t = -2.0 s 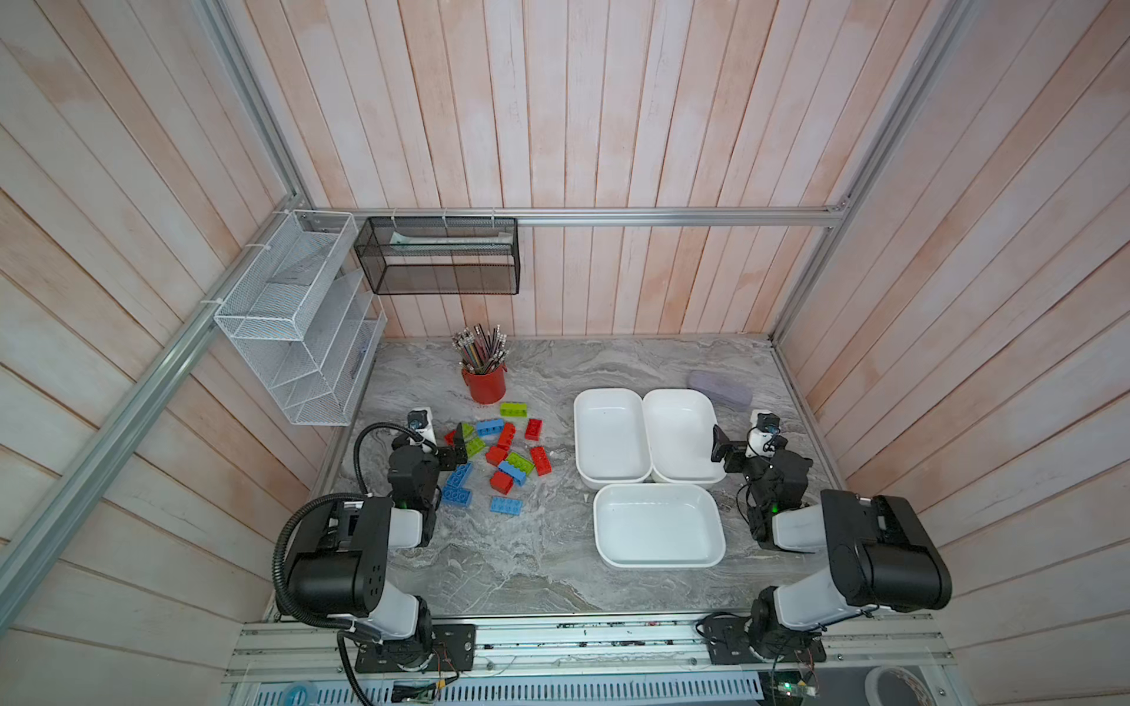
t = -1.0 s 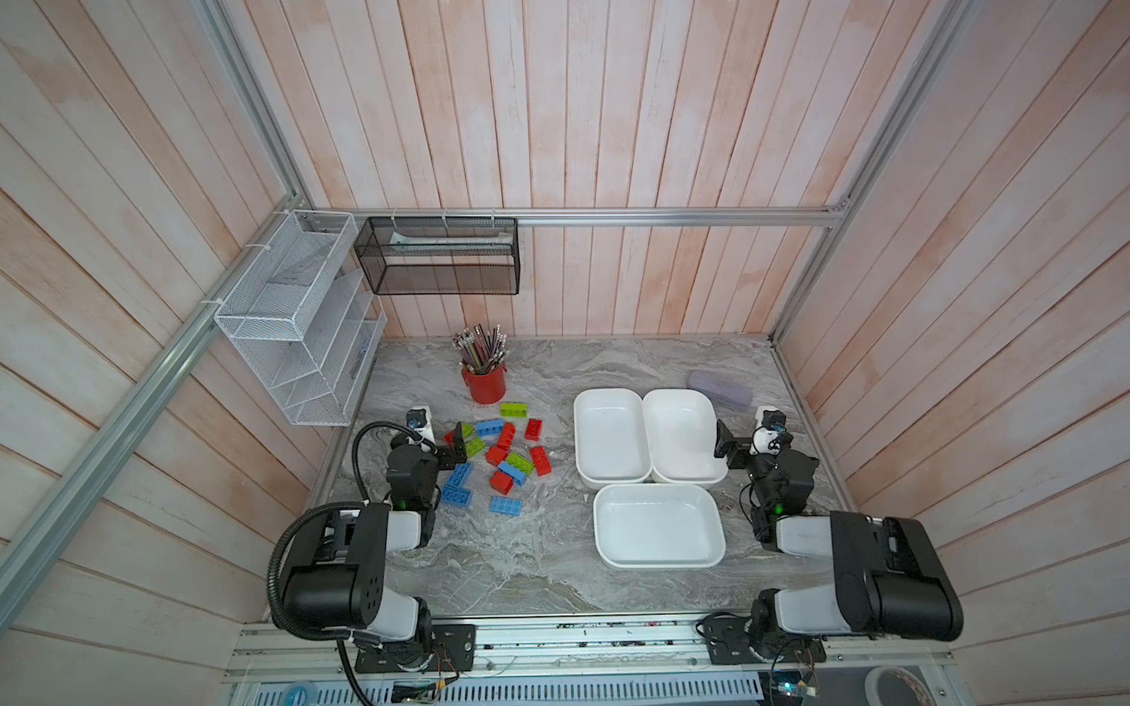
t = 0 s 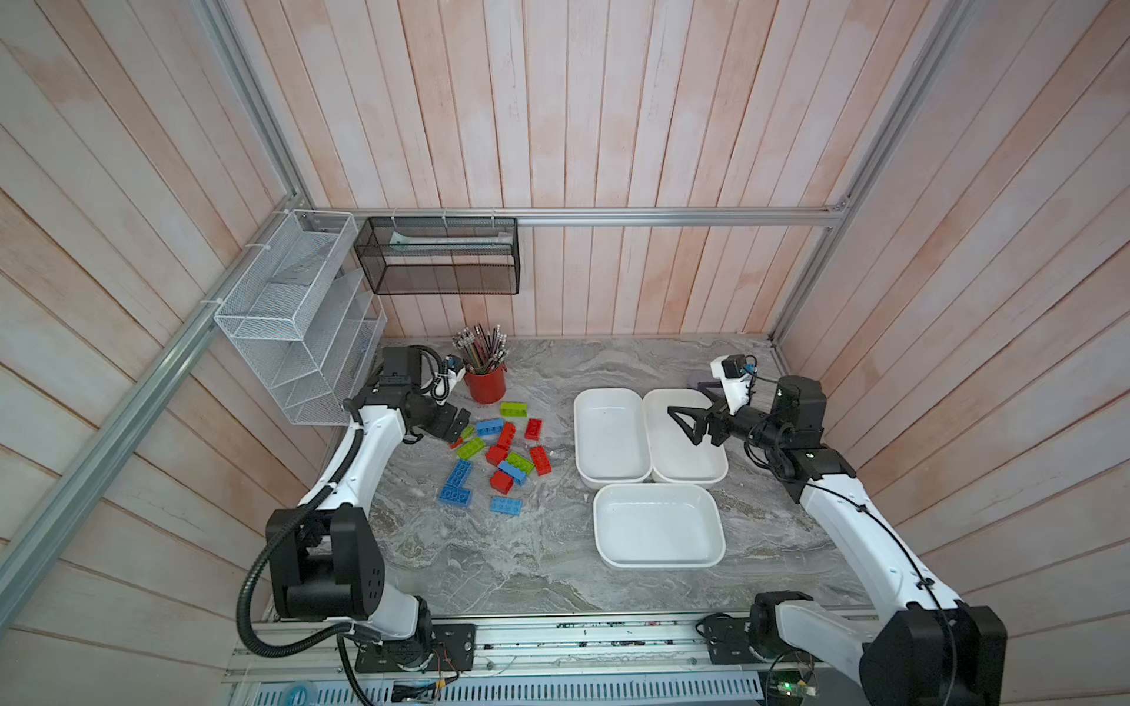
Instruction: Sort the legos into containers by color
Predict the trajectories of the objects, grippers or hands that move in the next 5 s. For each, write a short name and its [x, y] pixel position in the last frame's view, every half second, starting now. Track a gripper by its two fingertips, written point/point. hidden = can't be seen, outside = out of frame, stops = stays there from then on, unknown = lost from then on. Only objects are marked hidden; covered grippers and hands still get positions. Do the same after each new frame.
small red lego brick: [452, 438] hidden hidden hidden hidden hidden hidden [607, 436] stops
robot's left gripper: [430, 404]/[466, 424] [435, 412]/[460, 433] [444, 425]/[461, 442] [452, 436]/[460, 444] [473, 424]/[483, 431] [568, 414]/[580, 421] [601, 430]/[615, 438] [571, 408]/[604, 428] [448, 427]/[483, 433] [441, 431]/[468, 433] [450, 433]/[471, 436]
robot's right gripper: [670, 408]/[699, 387] [651, 421]/[673, 394] [645, 424]/[667, 399] [645, 424]/[666, 399] [641, 426]/[662, 402] [654, 416]/[676, 394] [666, 417]/[691, 396] [665, 420]/[688, 400] [652, 430]/[672, 406] stops

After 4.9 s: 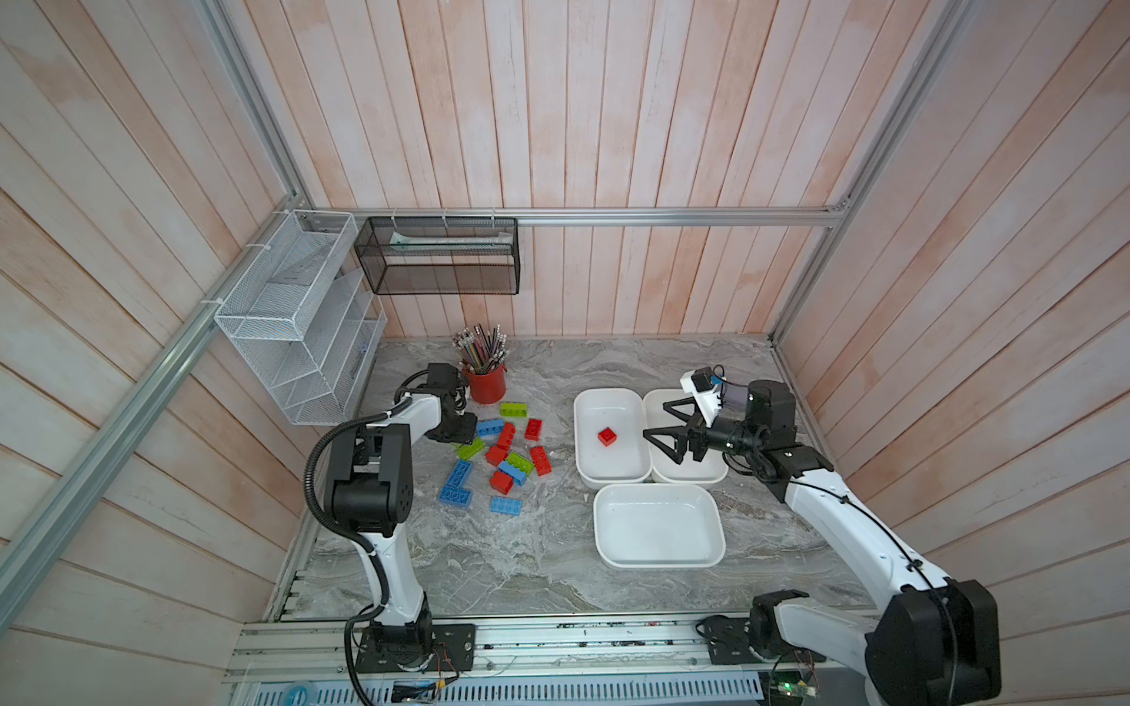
green lego brick: hidden hidden hidden hidden [662, 436] [674, 456] stops
robot's left gripper: [450, 432]/[471, 436] [457, 433]/[468, 435] [469, 406]/[481, 408] [595, 415]/[606, 419] [673, 420]/[684, 425] [654, 418]/[682, 433] [512, 401]/[542, 417] [481, 411]/[500, 433] [478, 413]/[491, 433] [481, 420]/[489, 433] [486, 425]/[491, 432]
robot's right gripper: [644, 432]/[664, 407] [644, 433]/[663, 408] [650, 433]/[668, 409] [670, 426]/[689, 406] [689, 418]/[714, 402] [691, 418]/[715, 401] [672, 429]/[692, 408] [659, 433]/[677, 412] stops

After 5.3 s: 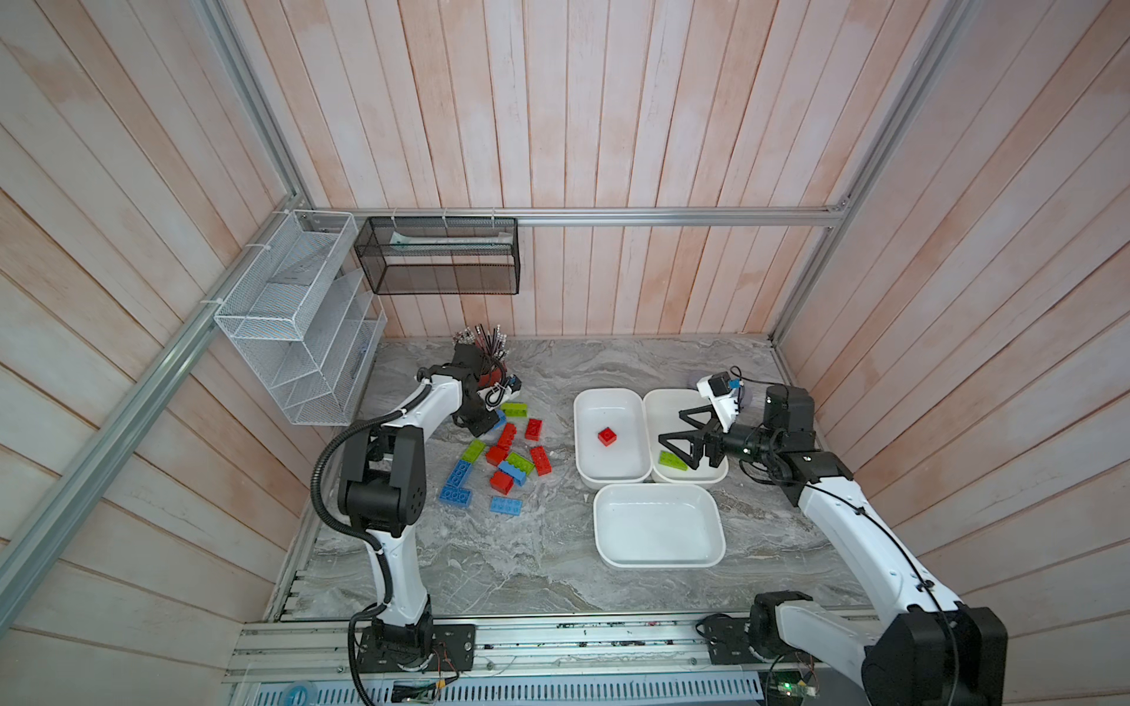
blue lego brick: [494, 427] [560, 433] [641, 487] [643, 519] [641, 530] stops
green lego brick: [514, 409] hidden [514, 409] hidden hidden hidden hidden hidden hidden [660, 424] [676, 441]
robot's left gripper: [485, 420]/[490, 426] [535, 403]/[543, 410] [628, 488]/[635, 497] [626, 511]/[645, 538] [559, 415]/[577, 439] [526, 393]/[537, 418] [510, 397]/[519, 420] [513, 404]/[516, 412] [524, 397]/[527, 404] [619, 409]/[623, 417] [672, 436]/[676, 445]
robot's right gripper: [660, 437]/[680, 415] [668, 430]/[691, 412] [682, 426]/[709, 411] [685, 431]/[711, 417] [682, 432]/[706, 416] [680, 433]/[704, 418] [681, 434]/[705, 418] [680, 437]/[704, 421] [680, 436]/[704, 420] [686, 431]/[713, 417] [698, 427]/[727, 413]

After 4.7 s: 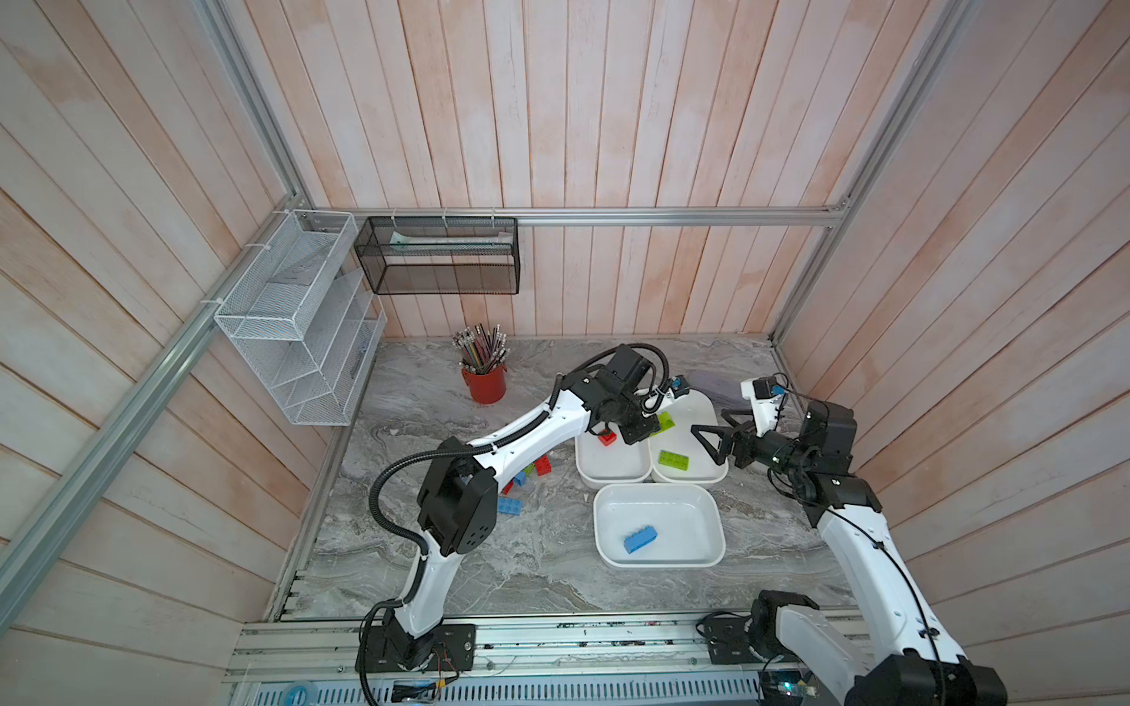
green lego brick: [660, 424] [677, 445] [673, 452] stops
red lego brick: hidden [533, 429] [533, 429] [533, 429] hidden hidden hidden hidden [621, 447] stops
robot's left gripper: [653, 419]/[657, 428] [671, 433]/[681, 453] [607, 388]/[627, 412] [535, 413]/[562, 421] [520, 428]/[543, 433] [529, 427]/[543, 430] [530, 424]/[541, 426] [606, 406]/[618, 410] [605, 423]/[631, 434] [510, 407]/[538, 414] [497, 429]/[518, 435]
robot's right gripper: [693, 427]/[722, 414] [697, 428]/[727, 414] [683, 437]/[707, 420] [663, 440]/[686, 422] [664, 439]/[686, 421] [663, 439]/[686, 422] [663, 438]/[687, 421] [673, 432]/[699, 417] [676, 430]/[702, 415] [670, 432]/[693, 415] [663, 435]/[684, 417]

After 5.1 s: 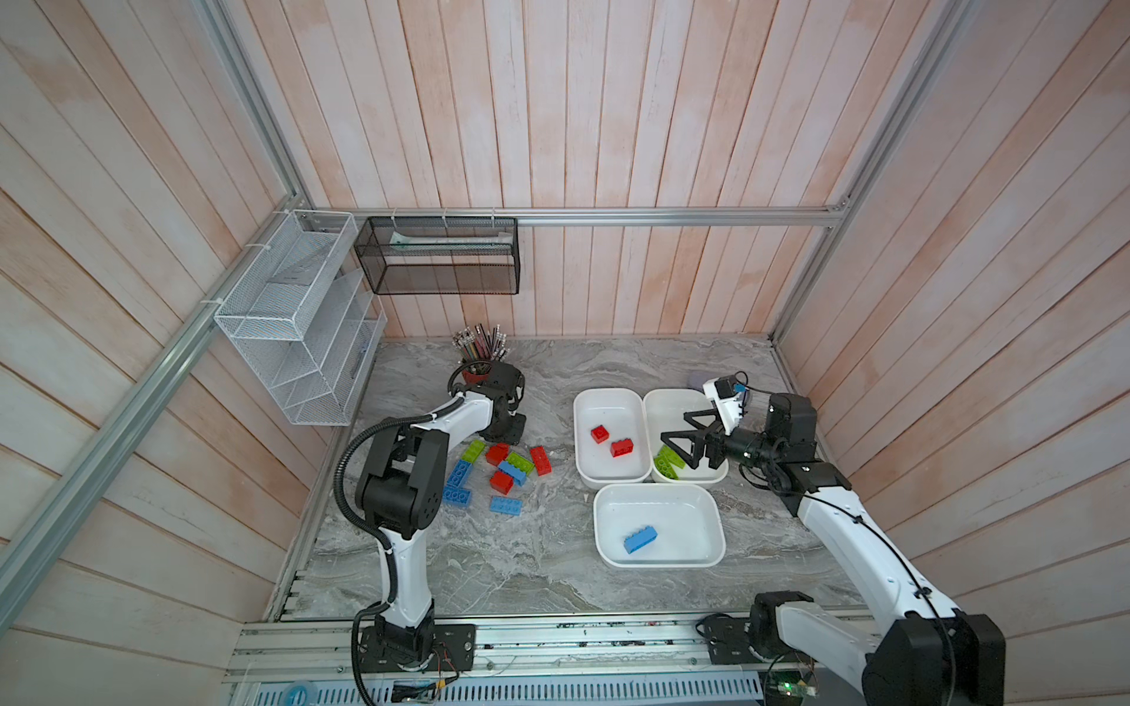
red lego brick: hidden hidden [545, 438] [594, 444] [595, 455] stops
green lego brick: [473, 452] [473, 452] hidden hidden hidden [473, 452] [473, 452] [472, 453] [470, 455] [471, 446] [582, 417]
robot's left gripper: [499, 431]/[516, 436] [504, 435]/[512, 437] [567, 391]/[576, 394] [611, 437]/[620, 441] [596, 435]/[619, 446] [504, 405]/[535, 409] [465, 432]/[495, 434] [459, 447]/[484, 449] [463, 452]/[480, 454] [467, 447]/[479, 447] [571, 411]/[583, 414]

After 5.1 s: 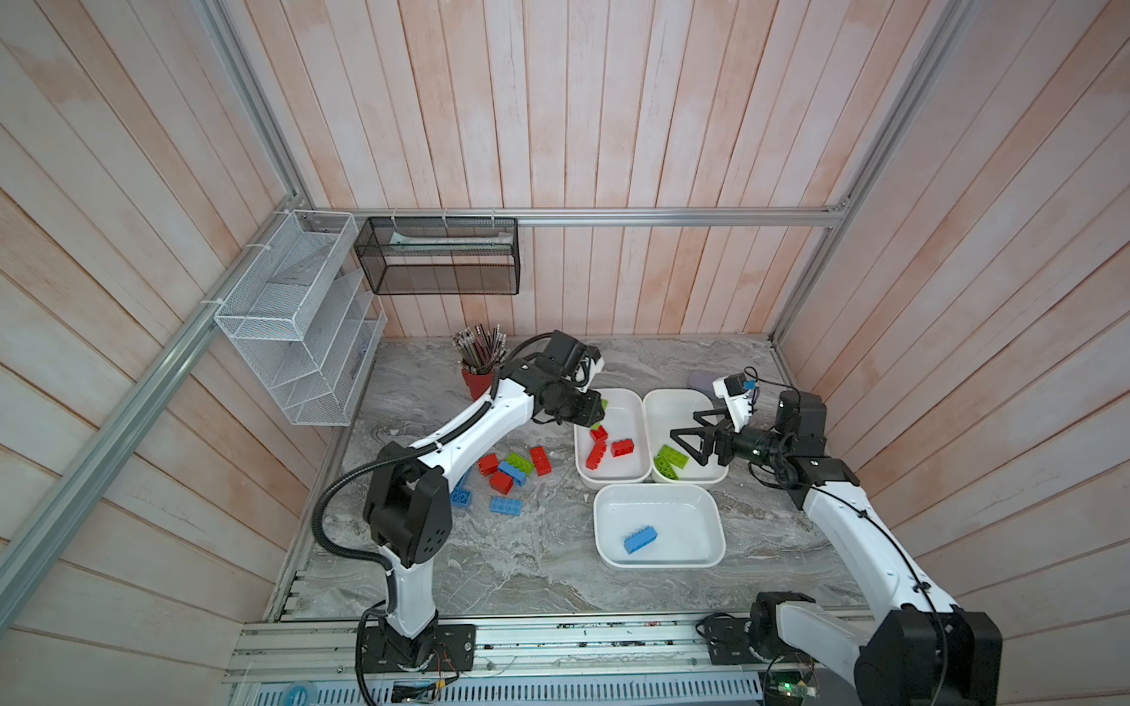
green lego brick: [599, 413] [643, 424] hidden [674, 443] stops
blue lego brick: [459, 475] hidden [459, 475] [459, 475] [459, 475] [458, 475] [457, 475] [522, 482] [611, 495] [636, 519] [637, 519]
robot's left gripper: [589, 413]/[601, 415] [653, 435]/[664, 438] [659, 432]/[683, 442] [551, 406]/[579, 417] [466, 434]/[494, 443] [449, 464]/[475, 471] [452, 474]/[466, 478] [477, 419]/[491, 422] [615, 476]/[627, 481] [621, 501]/[649, 517] [489, 449]/[522, 444]
robot's right gripper: [672, 432]/[694, 416] [686, 428]/[712, 415] [686, 431]/[711, 417] [668, 439]/[690, 420] [650, 438]/[670, 418] [647, 437]/[667, 418] [647, 439]/[667, 419] [649, 437]/[670, 418] [671, 431]/[695, 415] stops

